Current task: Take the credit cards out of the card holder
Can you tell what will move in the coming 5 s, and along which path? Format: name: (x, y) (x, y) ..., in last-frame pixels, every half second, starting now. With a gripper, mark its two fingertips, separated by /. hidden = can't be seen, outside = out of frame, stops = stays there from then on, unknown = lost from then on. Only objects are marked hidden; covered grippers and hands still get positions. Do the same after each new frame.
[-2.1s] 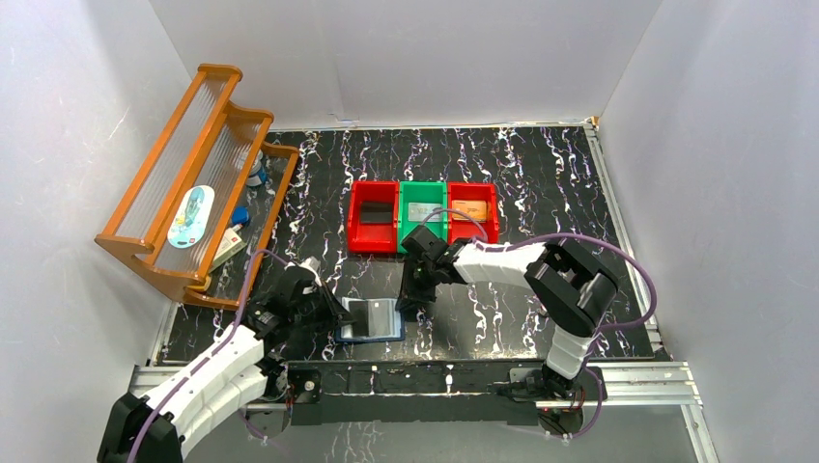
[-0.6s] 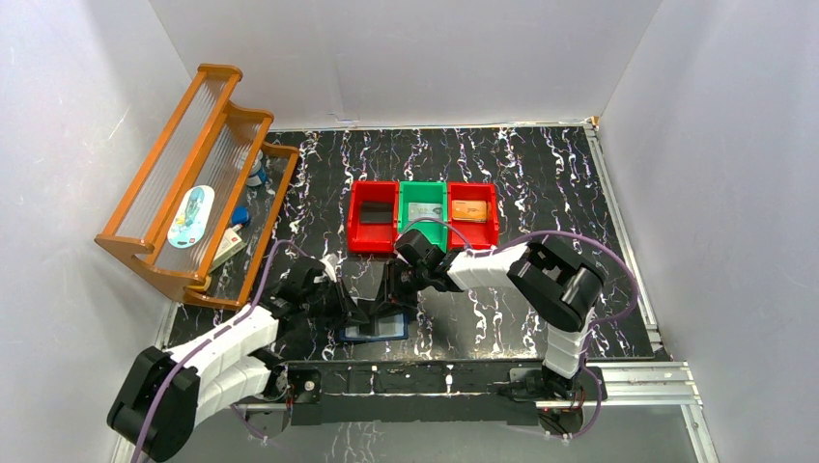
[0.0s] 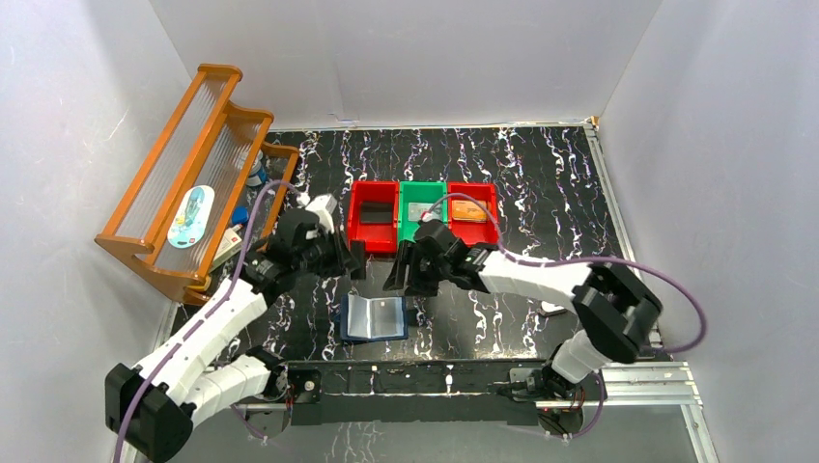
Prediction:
black credit card: (357, 260) (369, 215) stops
robot's left gripper: (358, 263)/(358, 263) (365, 217)/(365, 217) (370, 208)/(370, 208) (369, 204)/(369, 204) (368, 203)/(372, 211) (351, 190)/(370, 209) (331, 261)/(362, 260) (333, 295)/(360, 287) (337, 310)/(357, 301) (351, 315)/(351, 315) (355, 316)/(355, 315)
robot's right gripper: (384, 288)/(406, 293) (419, 273)/(447, 281) (443, 261)/(474, 272) (448, 263)/(480, 277) (448, 267)/(481, 280) (433, 276)/(466, 286) (401, 297)/(420, 302) (383, 310)/(398, 313) stops

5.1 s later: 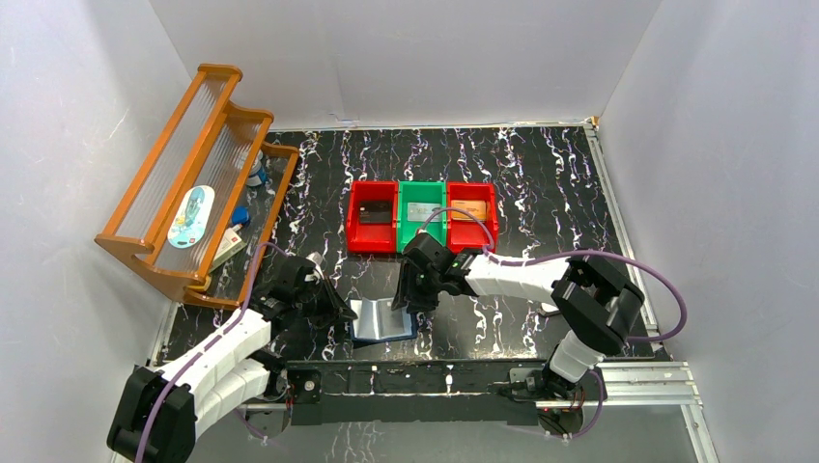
robot's left gripper: (355, 316)/(355, 316) (355, 317)/(355, 317) (355, 317)/(355, 317) (356, 317)/(356, 316) (358, 316)/(358, 316) (338, 309)/(353, 299) (346, 310)/(361, 302) (356, 315)/(359, 313) stops
robot's right gripper: (392, 308)/(408, 311) (391, 308)/(406, 311) (392, 312)/(402, 313) (386, 307)/(393, 308) (361, 306)/(371, 309) (362, 297)/(379, 302) (371, 293)/(387, 299) (373, 305)/(383, 310) stops

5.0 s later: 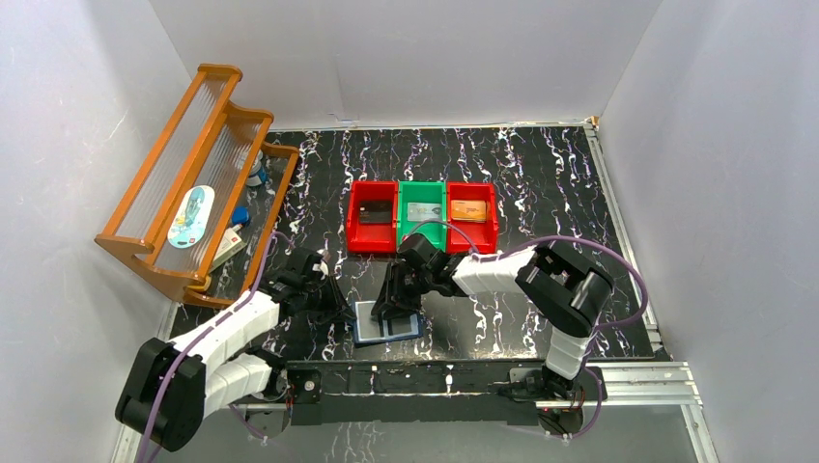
robot's left gripper: (354, 317)/(354, 317) (355, 319)/(355, 319) (356, 319)/(356, 319) (356, 319)/(356, 319) (356, 319)/(356, 319) (355, 319)/(355, 319) (347, 313)/(359, 308) (371, 300)/(380, 297) (373, 324)/(378, 322) stops
robot's right gripper: (373, 312)/(385, 316) (372, 313)/(384, 316) (378, 316)/(381, 317) (382, 316)/(382, 316) stops

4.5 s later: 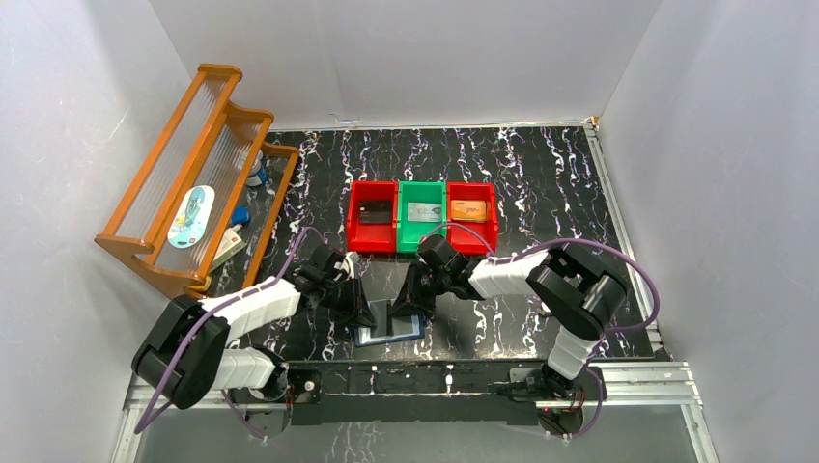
black credit card: (380, 318) (380, 318) (381, 318) (384, 318) (390, 310) (395, 301) (391, 294) (388, 289) (384, 284) stops
robot's left gripper: (373, 324)/(375, 324) (372, 324)/(374, 324) (367, 321)/(369, 321) (367, 321)/(369, 321) (368, 321)/(369, 321) (366, 321)/(367, 320) (352, 306)/(367, 302) (365, 287)/(380, 281) (373, 280)/(377, 276) stops
robot's right gripper: (390, 313)/(392, 314) (388, 315)/(389, 315) (389, 314)/(390, 314) (389, 315)/(393, 317) (389, 316)/(390, 317) (397, 312)/(397, 312) (401, 298)/(401, 298) (397, 292)/(397, 292) (393, 285)/(393, 285) stops

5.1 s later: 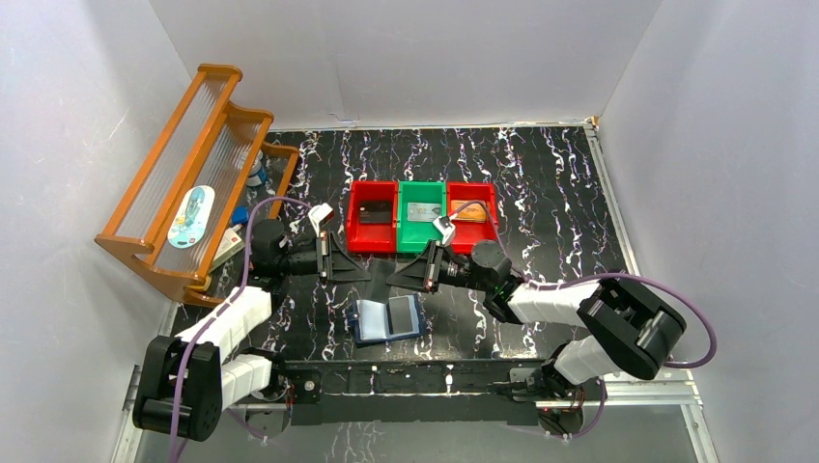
black credit card: (379, 280) (378, 279) (378, 278) (366, 237) (357, 200) (363, 191) (376, 205) (374, 211) stops
robot's left gripper: (371, 277)/(371, 277) (372, 284)/(372, 284) (372, 277)/(372, 277) (357, 228)/(357, 228) (352, 195)/(352, 195) (361, 191)/(361, 191) (370, 200)/(370, 200) (370, 198)/(370, 198) (369, 204)/(371, 212) (369, 189)/(378, 201) (391, 262)/(398, 262)
robot's right gripper: (387, 280)/(387, 280) (386, 284)/(386, 284) (389, 277)/(393, 283) (421, 260)/(436, 273) (436, 260)/(458, 272) (446, 258)/(470, 271) (449, 259)/(474, 272) (451, 258)/(475, 272) (451, 257)/(476, 272) (440, 262)/(465, 276) (428, 282)/(441, 290)

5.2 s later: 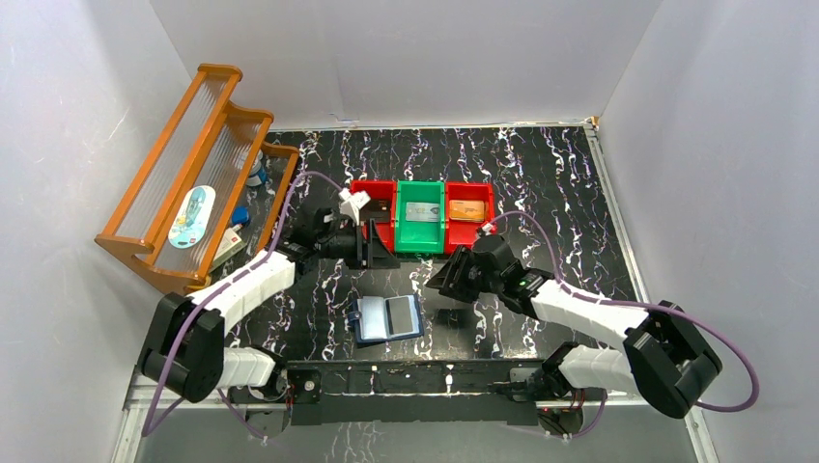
grey striped credit card: (401, 315) (398, 315) (395, 316) (393, 316) (393, 317) (392, 317) (391, 317) (390, 317) stops
robot's left gripper: (391, 265)/(399, 265) (396, 300)/(406, 298) (388, 311)/(397, 310) (381, 314)/(391, 313) (379, 315)/(389, 313) (378, 320)/(388, 317) (379, 321)/(387, 318) (380, 320)/(382, 319) (380, 319)/(380, 319) stops
robot's right gripper: (428, 283)/(440, 290) (427, 285)/(438, 293) (420, 289)/(431, 297) (407, 293)/(417, 298) (395, 299)/(405, 303) (399, 307)/(406, 310) (402, 313)/(405, 314) (401, 313)/(404, 314) (401, 313)/(404, 314) (402, 312)/(405, 313) (397, 305)/(402, 306)

